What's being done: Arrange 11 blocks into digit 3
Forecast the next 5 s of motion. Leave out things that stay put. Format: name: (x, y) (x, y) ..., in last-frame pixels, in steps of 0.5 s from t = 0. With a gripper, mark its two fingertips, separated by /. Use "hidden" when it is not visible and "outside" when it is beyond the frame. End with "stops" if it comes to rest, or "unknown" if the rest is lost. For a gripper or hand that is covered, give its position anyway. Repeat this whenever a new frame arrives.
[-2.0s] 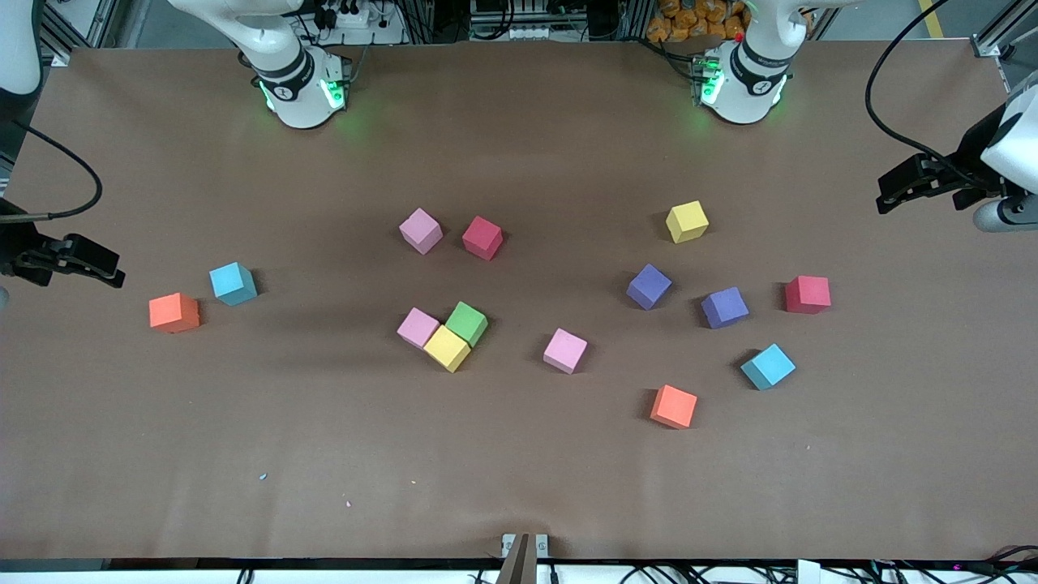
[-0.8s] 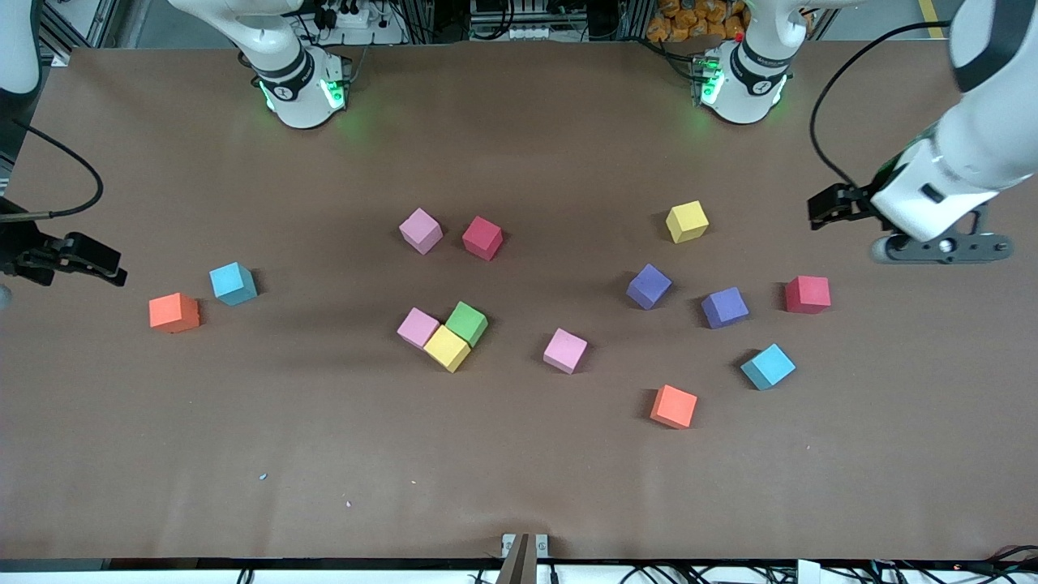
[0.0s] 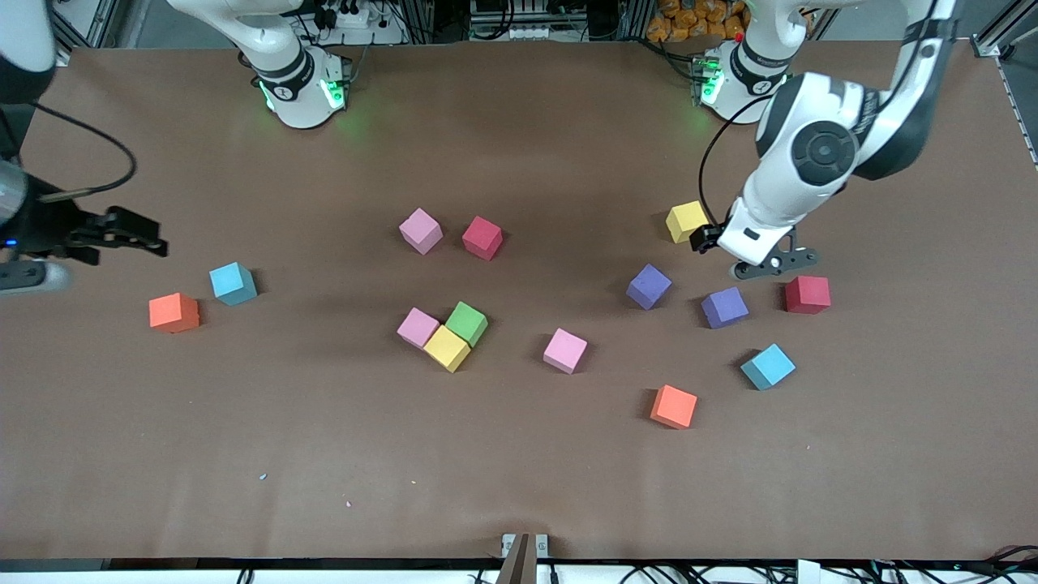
yellow cube: (688, 221) (688, 221) (688, 221) (688, 221) (686, 222) (685, 223) (662, 223) (615, 221) (593, 223) stops
robot's left gripper: (703, 250)/(751, 240) (689, 239)/(732, 227) (684, 237)/(723, 226) (673, 237)/(712, 226) (665, 232)/(703, 222) (672, 230)/(699, 222) (647, 234)/(668, 222) (594, 225)/(614, 216) (579, 222)/(602, 218) stops
robot's right gripper: (99, 259)/(162, 251) (180, 241)/(241, 224) (274, 233)/(328, 208) (361, 232)/(406, 205) (431, 223)/(466, 195) (463, 220)/(496, 194) (463, 231)/(496, 206) (469, 239)/(500, 213) (471, 245)/(500, 218) (461, 258)/(490, 231) (464, 260)/(492, 231)

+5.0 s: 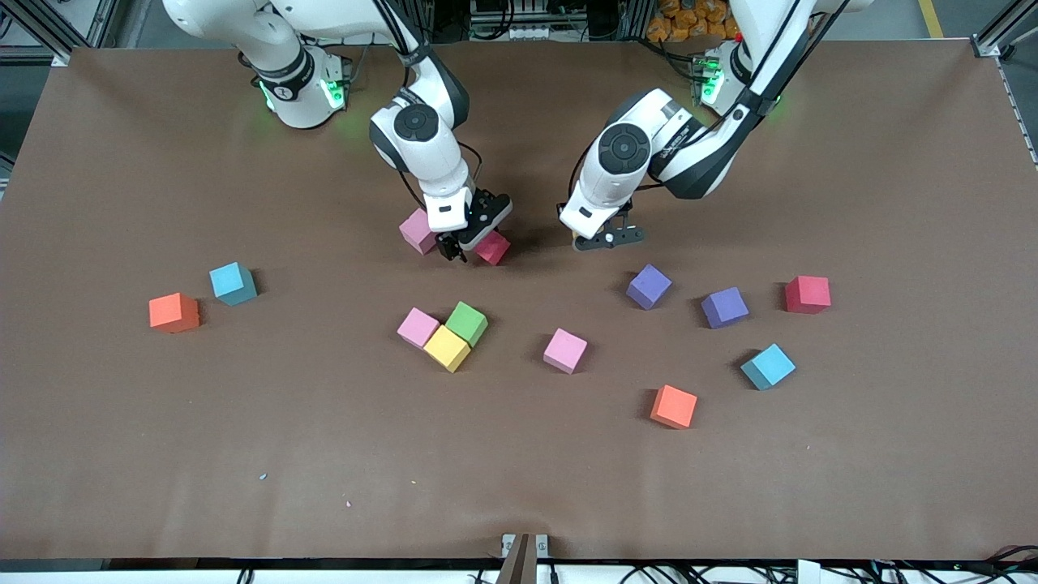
red cube: (490, 245) (490, 248) (491, 250) (490, 250) (490, 249) (499, 234) (510, 202) (525, 184) (538, 184) (544, 186) (546, 187)
yellow cube: (587, 225) hidden hidden hidden hidden hidden hidden (642, 222) (653, 226) (664, 227) (667, 227)
robot's left gripper: (576, 223)/(599, 219) (580, 219)/(603, 215) (579, 221)/(602, 216) (579, 221)/(602, 216) (581, 219)/(604, 214) (580, 213)/(603, 210) (587, 211)/(611, 208) (625, 228)/(650, 220) (636, 233)/(661, 223) (654, 239)/(679, 226) (658, 236)/(684, 224)
robot's right gripper: (464, 259)/(492, 231) (467, 261)/(495, 233) (475, 263)/(501, 237) (482, 261)/(499, 244) (483, 260)/(498, 243) (493, 241)/(503, 222) (508, 205)/(513, 185) (520, 193)/(523, 173) (541, 192)/(543, 173) stops

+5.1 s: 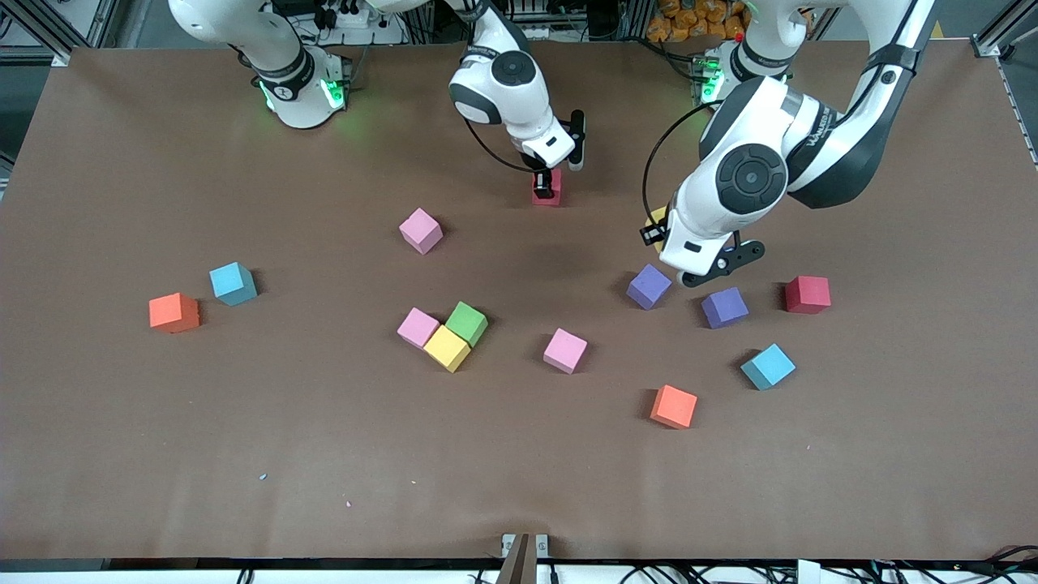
yellow cube: (667, 227) (667, 232) (667, 235) (666, 236) (662, 237) (660, 238) (641, 234) (615, 232) (603, 222) (598, 211) (590, 199)
robot's left gripper: (657, 236)/(683, 224) (653, 241)/(680, 229) (656, 242)/(683, 230) (657, 244)/(684, 231) (652, 245)/(677, 229) (652, 247)/(676, 230) (637, 249)/(655, 227) (609, 249)/(618, 223) (601, 241)/(604, 215) (595, 221)/(593, 198) (592, 211)/(588, 190)
robot's right gripper: (549, 197)/(550, 177) (550, 197)/(551, 177) (550, 202)/(550, 169) (554, 203)/(554, 170) (547, 197)/(548, 162) (501, 213)/(509, 175) (449, 235)/(458, 192) (413, 272)/(425, 228) (389, 263)/(413, 222) (386, 248)/(414, 206) (381, 230)/(409, 187)

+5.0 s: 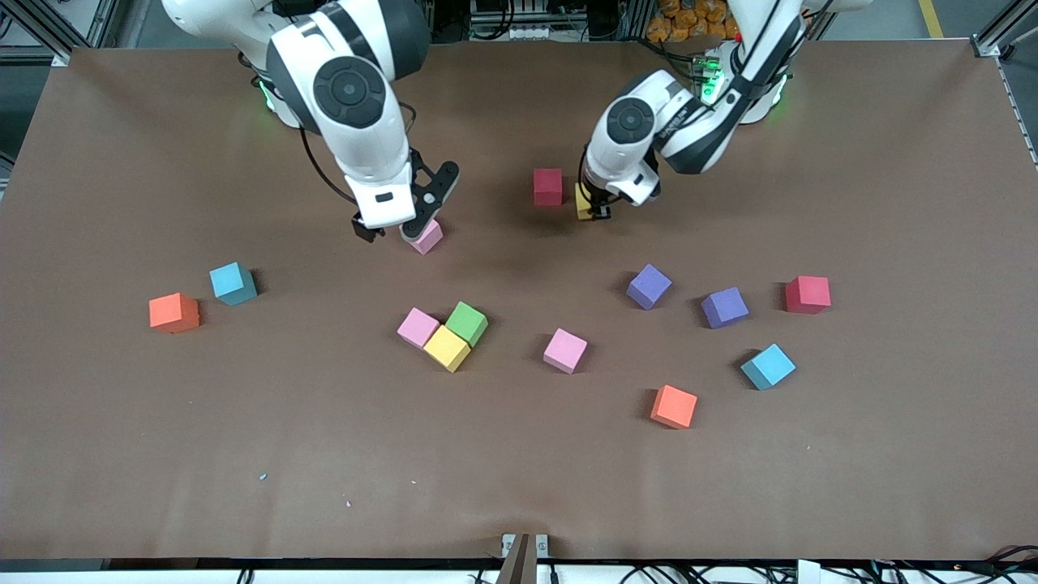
robot's left gripper: (593, 213)/(589, 191) (584, 201)/(581, 179) (582, 203)/(580, 181) stops
robot's right gripper: (380, 231)/(408, 188) (394, 220)/(424, 179) (398, 209)/(431, 169) (446, 166)/(478, 133) (414, 189)/(452, 159) (387, 224)/(426, 199) (394, 228)/(431, 205) (400, 230)/(435, 207) (404, 237)/(438, 214) stops

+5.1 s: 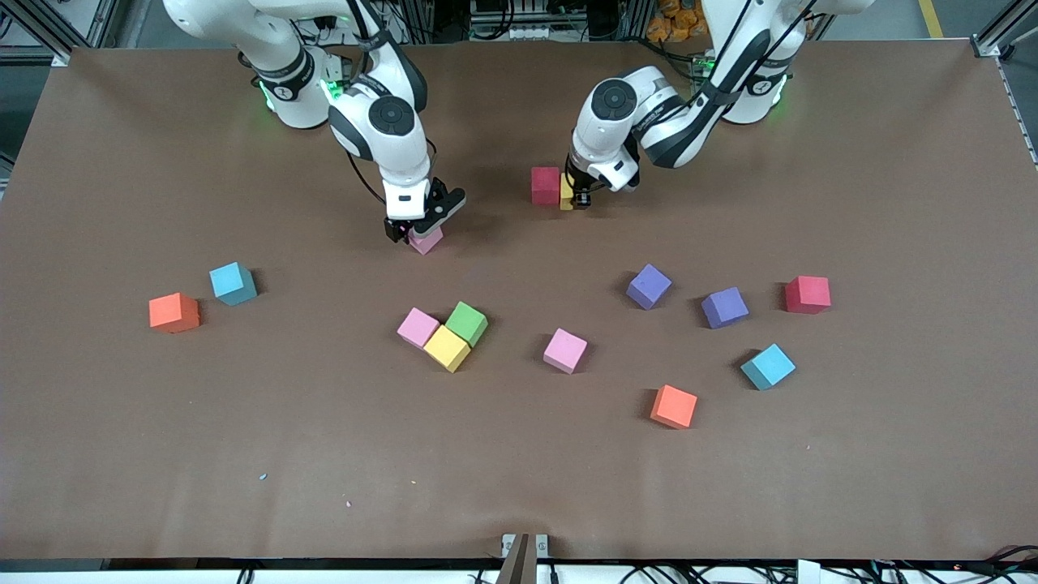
pink cube: (422, 232) (422, 232) (422, 232) (435, 225) (457, 206) (475, 185) (487, 175) (500, 178) (501, 183) (505, 183) (510, 183)
robot's left gripper: (575, 204)/(574, 183) (577, 202)/(576, 182) (577, 201)/(576, 181) (576, 201)/(575, 181) (575, 201)/(574, 180) (572, 199)/(571, 178) (570, 200)/(569, 168) (569, 205)/(567, 169) (576, 209)/(573, 173) (574, 208)/(571, 171) (590, 224)/(590, 185)
robot's right gripper: (405, 241)/(435, 216) (403, 241)/(430, 218) (407, 239)/(426, 223) (418, 233)/(436, 216) (446, 214)/(457, 194) (468, 193)/(471, 172) (480, 188)/(479, 167) (495, 190)/(493, 170) (494, 196)/(494, 176) (498, 197)/(498, 176) (503, 198)/(504, 177)

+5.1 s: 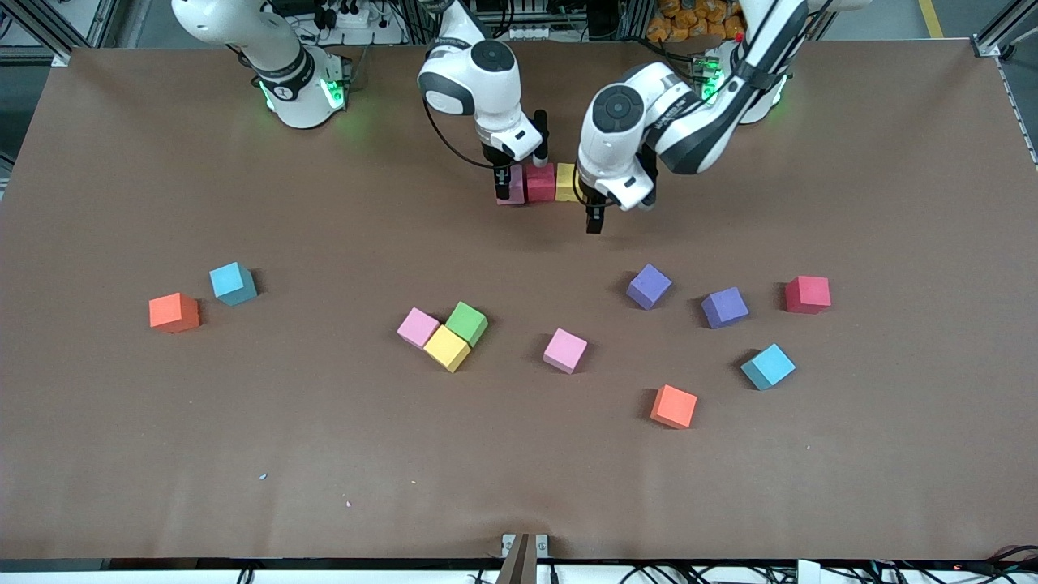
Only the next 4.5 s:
robot's left gripper: (592, 227)/(593, 188) (619, 265)/(628, 223) (630, 298)/(652, 260) (639, 300)/(665, 264) (643, 296)/(671, 262) (649, 299)/(675, 265) (646, 302)/(671, 269) (642, 300)/(667, 267) (642, 300)/(668, 269) (646, 296)/(662, 277)
robot's right gripper: (504, 198)/(504, 178) (504, 196)/(505, 175) (504, 194)/(506, 173) (508, 195)/(509, 174) (509, 194)/(511, 174) (512, 197)/(514, 168) (514, 196)/(516, 164) (499, 172)/(503, 138) (450, 206)/(468, 170) (386, 259)/(419, 224)

